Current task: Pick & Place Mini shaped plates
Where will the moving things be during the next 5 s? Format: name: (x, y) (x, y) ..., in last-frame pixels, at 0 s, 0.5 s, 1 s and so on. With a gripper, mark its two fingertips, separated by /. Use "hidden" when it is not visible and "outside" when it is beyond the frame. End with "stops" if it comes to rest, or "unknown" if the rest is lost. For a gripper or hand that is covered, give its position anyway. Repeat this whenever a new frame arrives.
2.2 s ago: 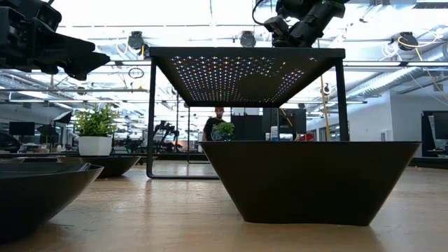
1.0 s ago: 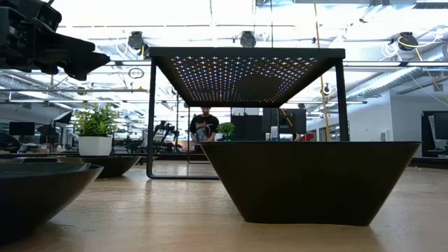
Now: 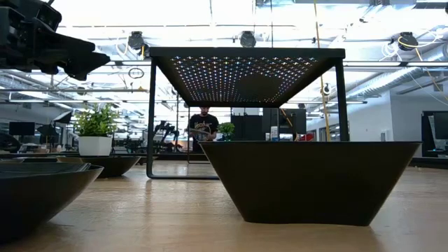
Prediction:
robot's right gripper: outside outside outside outside outside outside outside outside outside outside (272, 57)/(272, 57)

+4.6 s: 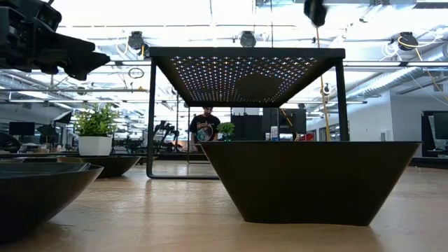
black square mini plate: hidden (256, 63) (251, 81) stops
robot's left gripper: (111, 58)/(94, 46) (111, 58)/(94, 46) (111, 58)/(94, 46) (111, 58)/(94, 46) (111, 58)/(94, 46) (111, 58)/(94, 46) (110, 32)/(93, 16) (109, 27)/(92, 5) (113, 79)/(114, 60) (109, 132)/(126, 121) (127, 156)/(144, 150)
robot's right gripper: outside (269, 66)/(269, 66) (267, 75)/(267, 75) (268, 70)/(270, 73) (272, 14)/(273, 22) outside (337, 12)/(333, 18) (339, 28)/(335, 33) (338, 39)/(334, 44) (330, 51)/(328, 55) (328, 57)/(327, 61)

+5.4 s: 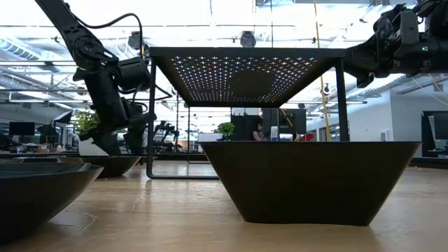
black mini plate: hidden hidden (150, 119) (175, 71) (199, 80) (205, 87) stops
robot's left gripper: (122, 164)/(139, 160) (126, 162)/(129, 162) (144, 121)/(144, 121) (177, 59)/(177, 59) (197, 79)/(198, 78) (199, 87)/(200, 85) (185, 79)/(194, 69) (81, 97)/(96, 96) (79, 139)/(94, 141) (56, 142)/(70, 149) (63, 156)/(78, 160)

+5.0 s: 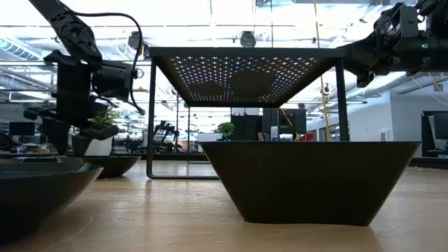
robot's left gripper: (63, 156)/(78, 160) (102, 157)/(115, 157) (77, 154)/(91, 157) (75, 159)/(89, 162) (95, 151)/(109, 151) (91, 160)/(107, 160) (85, 160)/(100, 161) (79, 147)/(93, 148) (78, 144)/(91, 145) (74, 158)/(87, 160) (81, 160)/(90, 161)

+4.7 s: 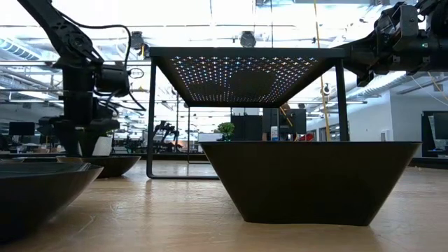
black mini plate: hidden hidden (148, 77) (193, 43) (204, 81) (205, 84) stops
robot's left gripper: (77, 160)/(89, 161) (86, 159)/(87, 159) (135, 91)/(135, 91) (186, 45)/(186, 45) (194, 71)/(194, 71) (194, 70)/(195, 70) (190, 74)/(196, 68) (118, 85)/(127, 82) (44, 145)/(60, 145) (38, 149)/(54, 148) (23, 153)/(42, 152)

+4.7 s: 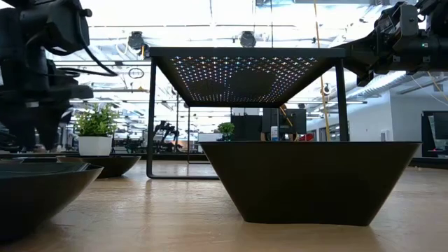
black mini plate: (39, 162) (40, 163) (40, 163) (37, 163) (33, 162) (33, 162) (33, 162) (34, 162) (66, 132) (105, 94) (144, 55)
robot's left gripper: (30, 149)/(47, 148) (29, 155)/(48, 154) (42, 160)/(59, 161) (86, 158)/(99, 155) (78, 143)/(90, 143) (59, 149)/(71, 150) (57, 151)/(70, 152) (52, 162)/(64, 165) (48, 167)/(58, 168) (76, 150)/(77, 150) (142, 60)/(142, 59)

